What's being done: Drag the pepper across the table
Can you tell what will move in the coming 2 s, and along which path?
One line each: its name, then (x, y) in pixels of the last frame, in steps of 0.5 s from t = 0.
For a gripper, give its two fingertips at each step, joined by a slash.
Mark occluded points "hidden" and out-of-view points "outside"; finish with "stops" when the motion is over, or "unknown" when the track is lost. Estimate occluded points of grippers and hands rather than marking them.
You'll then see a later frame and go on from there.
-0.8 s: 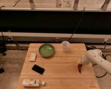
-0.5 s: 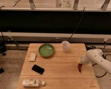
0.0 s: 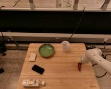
red chili pepper: (80, 66) (79, 65) (79, 63) (79, 62) (79, 61)
robot's right gripper: (78, 64)/(78, 63) (78, 62)/(78, 62) (78, 61)/(78, 61) (78, 60)/(77, 60) (78, 59)/(78, 59)

